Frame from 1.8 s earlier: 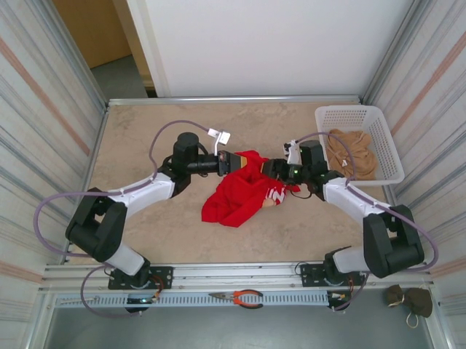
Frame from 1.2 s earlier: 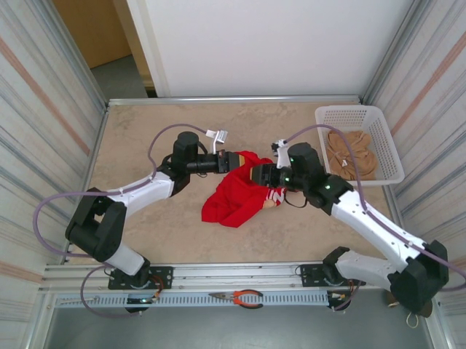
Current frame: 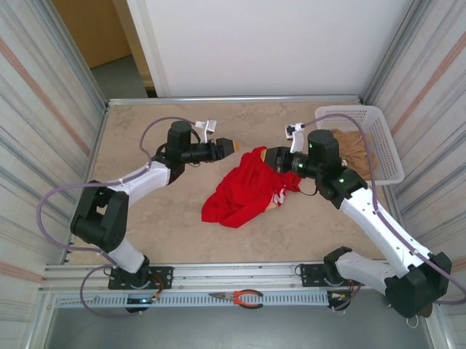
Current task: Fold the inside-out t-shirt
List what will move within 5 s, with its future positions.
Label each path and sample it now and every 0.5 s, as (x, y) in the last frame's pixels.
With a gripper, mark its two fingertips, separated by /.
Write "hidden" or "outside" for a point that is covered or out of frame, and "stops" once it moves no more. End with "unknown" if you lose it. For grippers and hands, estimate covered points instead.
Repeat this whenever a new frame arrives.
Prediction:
robot's left gripper: (232, 151)/(239, 148) (246, 177)/(256, 181) (251, 171)/(251, 171) (247, 163)/(247, 163) (234, 165)/(239, 166) (249, 185)/(261, 191) (251, 180)/(251, 180) (246, 172)/(246, 172) (248, 172)/(248, 172) (248, 173)/(248, 173) (238, 166)/(242, 168)
robot's right gripper: (262, 153)/(262, 153) (264, 154)/(264, 154) (268, 152)/(268, 152) (282, 155)/(282, 155) (269, 160)/(269, 160) (263, 165)/(263, 165) (262, 162)/(262, 162) (266, 159)/(272, 163) (259, 162)/(267, 163) (252, 169)/(258, 170) (255, 163)/(255, 163)

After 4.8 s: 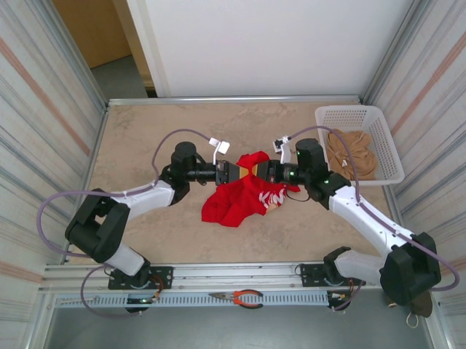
red t-shirt: (248, 189) (249, 188) (252, 186) (256, 183) (258, 182) (265, 170) (258, 153) (243, 140) (250, 174) (242, 182) (242, 182)
robot's left gripper: (247, 172)/(247, 173) (227, 163)/(233, 165) (233, 178)/(244, 184) (197, 199)/(212, 195) (204, 211)/(217, 212) (207, 191)/(207, 191) (166, 138)/(167, 138) (152, 95)/(153, 95) (168, 196)/(174, 191) (169, 193)/(180, 187) (175, 198)/(187, 195)
robot's right gripper: (253, 169)/(253, 169) (259, 153)/(259, 153) (262, 151)/(262, 151) (296, 144)/(296, 144) (300, 145)/(300, 145) (316, 131)/(316, 131) (335, 108)/(335, 109) (343, 71)/(343, 71) (313, 165)/(313, 165) (311, 179)/(311, 179) (311, 179)/(311, 179)

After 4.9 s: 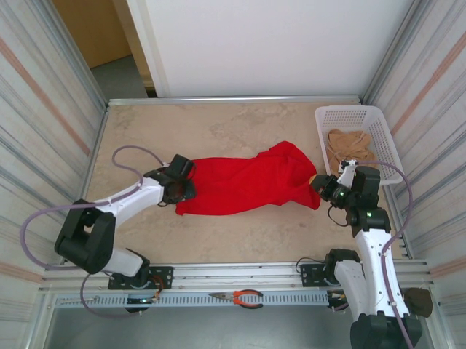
red t-shirt: (242, 182) (242, 182) (246, 180) (238, 112) (246, 132) (253, 152) (248, 161) (251, 167) (252, 168) stops
robot's left gripper: (177, 195)/(190, 192) (173, 199)/(180, 198) (167, 184)/(167, 184) (121, 71)/(121, 70) (123, 74)/(123, 73) (141, 91)/(142, 91) (168, 110)/(172, 107) (194, 161)/(206, 159) (205, 201)/(216, 206) (204, 206)/(204, 206) (174, 195)/(175, 194)
robot's right gripper: (311, 179)/(311, 179) (311, 179)/(311, 179) (313, 163)/(313, 164) (373, 53)/(373, 53) (383, 49)/(383, 49) (361, 58)/(361, 58) (319, 97)/(319, 97) (313, 108)/(313, 108) (315, 113)/(315, 113) (318, 115)/(318, 115) (319, 118)/(319, 118)

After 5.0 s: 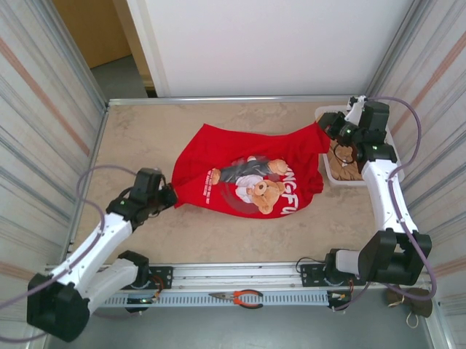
red t-shirt: (253, 171) (247, 176) (243, 178) stops
robot's left gripper: (174, 195)/(175, 195) (168, 206)/(180, 198) (197, 140)/(208, 138) (198, 140)/(209, 140) (202, 140)/(212, 139) (201, 139)/(211, 139) (203, 138)/(212, 138) (205, 140)/(214, 139) (199, 135)/(210, 134) (199, 134)/(210, 134) (203, 137)/(210, 137)
robot's right gripper: (319, 118)/(319, 118) (320, 127)/(320, 127) (313, 148)/(313, 148) stops

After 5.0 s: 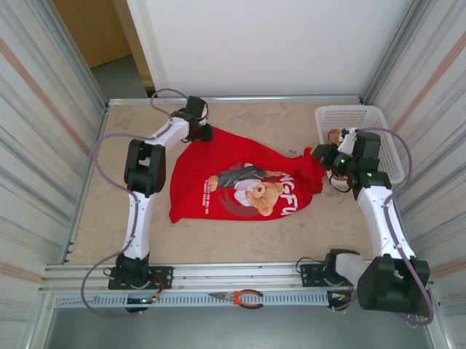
red t-shirt: (242, 179) (242, 179) (242, 179) (244, 178) (250, 185) (250, 186) (249, 186) (249, 187) (249, 187) (249, 154) (253, 125)
robot's left gripper: (203, 137)/(210, 137) (200, 138)/(210, 138) (205, 139)/(205, 139) (205, 125)/(206, 125) (192, 170)/(202, 167) (189, 178)/(201, 172) (193, 181)/(206, 176) (203, 176)/(210, 173) (206, 181)/(206, 181) (174, 100)/(174, 100) (155, 87)/(155, 86)
robot's right gripper: (312, 151)/(312, 151) (313, 150)/(313, 150) (313, 150)/(313, 150) (316, 142)/(316, 142) (317, 150)/(317, 150) (314, 160)/(314, 160) (314, 160)/(314, 160) (314, 160)/(314, 160) (314, 160)/(314, 160) (346, 102)/(346, 102) (364, 87)/(364, 88)

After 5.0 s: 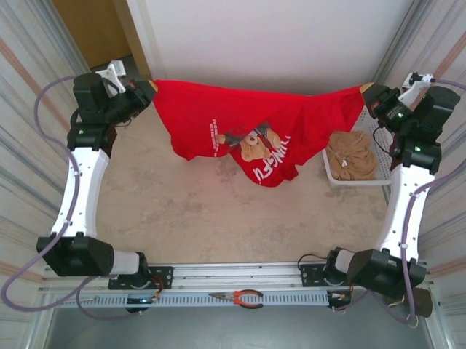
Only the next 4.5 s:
red t-shirt: (253, 125) (248, 125) (246, 139) (245, 63) (240, 146) (238, 152) (235, 159) stops
robot's left gripper: (155, 87)/(155, 86) (144, 79)/(144, 78) (169, 87)/(169, 87) (155, 35)/(155, 34) (180, 186)/(180, 186) (166, 204)/(174, 195) (156, 147)/(168, 140) (160, 134)/(171, 129) (166, 132)/(166, 132) (147, 127)/(158, 122)
robot's right gripper: (364, 88)/(364, 88) (373, 65)/(373, 65) (318, 58)/(318, 58) (331, 20)/(331, 20) (276, 196)/(276, 196) (296, 218)/(303, 222) (283, 188)/(292, 192) (274, 185)/(281, 189) (282, 196)/(289, 201) (285, 194)/(292, 199)

